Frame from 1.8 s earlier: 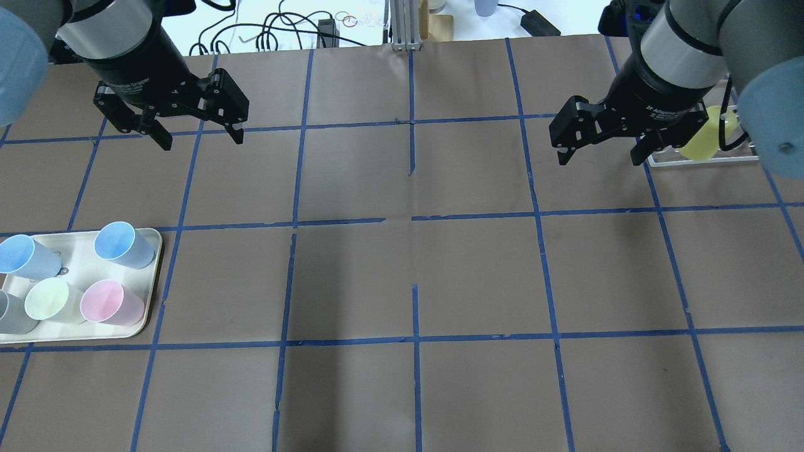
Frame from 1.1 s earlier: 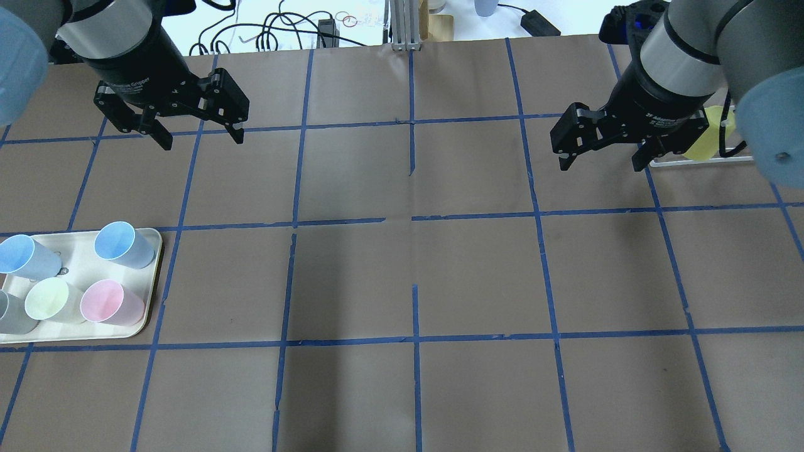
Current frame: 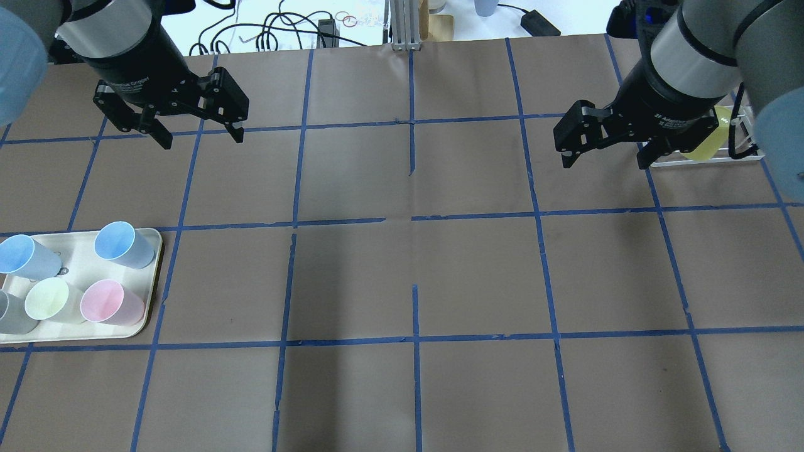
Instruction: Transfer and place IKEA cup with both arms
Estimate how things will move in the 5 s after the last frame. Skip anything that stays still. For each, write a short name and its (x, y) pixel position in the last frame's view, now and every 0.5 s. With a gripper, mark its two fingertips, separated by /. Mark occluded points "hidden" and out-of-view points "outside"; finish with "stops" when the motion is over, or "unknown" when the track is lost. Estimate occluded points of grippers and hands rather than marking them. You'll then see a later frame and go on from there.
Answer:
robot's right gripper: (569, 161)/(639, 162) (568, 164)/(637, 164) (572, 168)/(641, 168) (573, 163)/(642, 163) (587, 154)/(657, 156) (660, 129)/(727, 136) (698, 118)/(760, 115) (729, 115)/(787, 105) (723, 111)/(777, 102) (711, 116)/(762, 107) (700, 118)/(750, 108)

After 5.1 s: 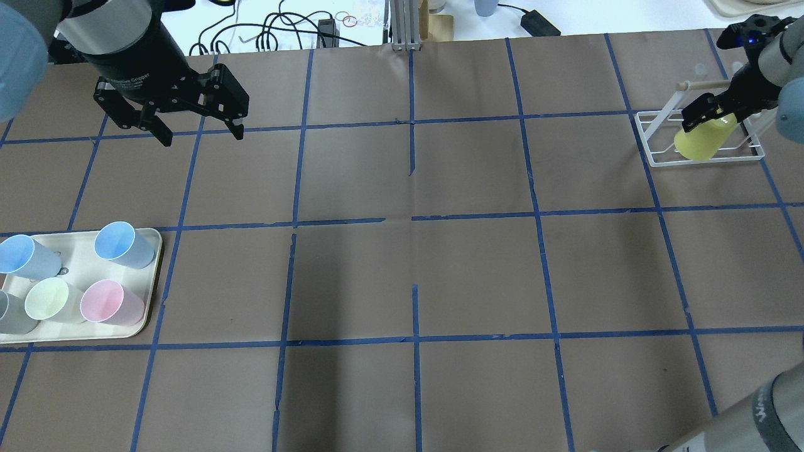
yellow cup: (705, 136) (705, 136) (705, 135) (706, 135) (712, 130) (732, 116) (706, 108) (615, 112) (522, 94) (429, 54) (428, 27)
robot's left gripper: (173, 141)/(238, 134) (172, 138)/(238, 132) (172, 138)/(238, 132) (173, 137)/(238, 131) (173, 137)/(239, 131) (182, 136)/(245, 127) (182, 136)/(235, 118) (215, 139)/(251, 108) (268, 97)/(284, 47) (304, 79)/(306, 18) (330, 72)/(329, 8)
robot's right gripper: (698, 118)/(748, 108) (697, 120)/(746, 111) (698, 122)/(742, 114) (703, 122)/(738, 115) (712, 114)/(749, 106) (733, 100)/(774, 91) (745, 89)/(787, 78) (639, 92)/(676, 88) (499, 98)/(536, 106) (413, 40)/(441, 75) outside/(447, 31)

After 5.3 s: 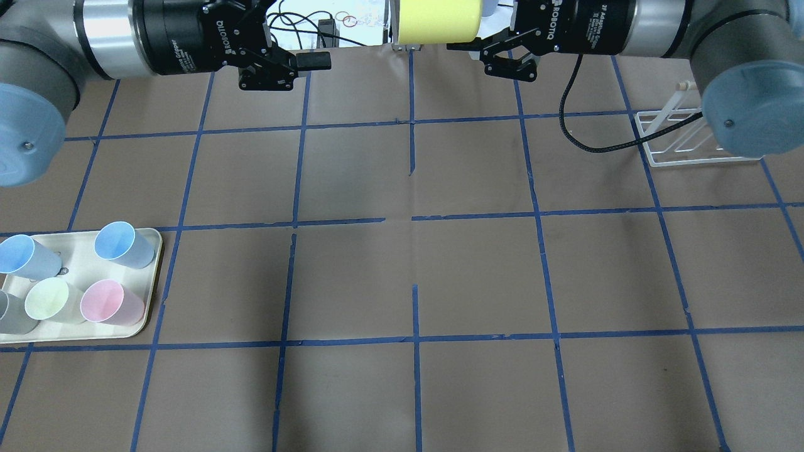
yellow cup: (438, 14) (409, 33) (388, 47) (385, 47) (384, 46) (384, 47) (362, 66) (287, 102) (184, 147) (94, 189) (48, 224)
robot's left gripper: (333, 57)/outside (351, 47)/outside (362, 51)/outside (372, 31)/(372, 3) (373, 20)/(373, 17) (373, 20)/(373, 18) (363, 30)/(363, 28) (289, 82)/(289, 80) (194, 135)/(195, 135) (93, 182)/(95, 182) (53, 217)/(54, 217)
robot's right gripper: outside/(445, 42) (404, 16)/(410, 70) (393, 24)/(400, 78) (390, 24)/(397, 79) (389, 22)/(396, 78) (393, 17)/(400, 79) outside/(465, 56) (502, 15)/(524, 80) (527, 114)/(581, 146) (547, 151)/(613, 165) (575, 167)/(647, 168)

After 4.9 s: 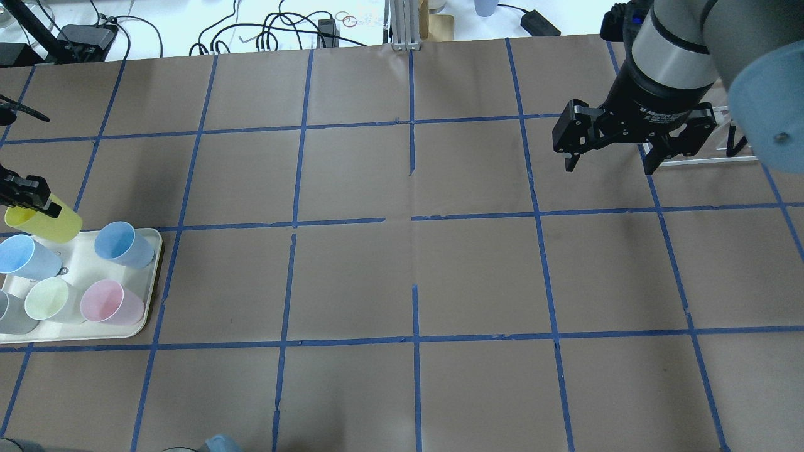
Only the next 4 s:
yellow cup: (44, 218) (58, 238) (71, 257) (79, 257) stops
robot's left gripper: (55, 210)/(56, 210) (69, 233)/(70, 233) (75, 251)/(81, 251) (31, 243)/(72, 243) (0, 227)/(52, 221) (64, 210)/(128, 197) (154, 183)/(219, 176) (173, 178)/(237, 170) (176, 177)/(241, 167)
robot's right gripper: (572, 165)/(644, 168) (582, 166)/(654, 164) (583, 171)/(655, 172) (564, 179)/(637, 183) (564, 181)/(637, 184) (566, 181)/(640, 185) (570, 181)/(644, 185) (576, 182)/(652, 185) (577, 182)/(654, 185)

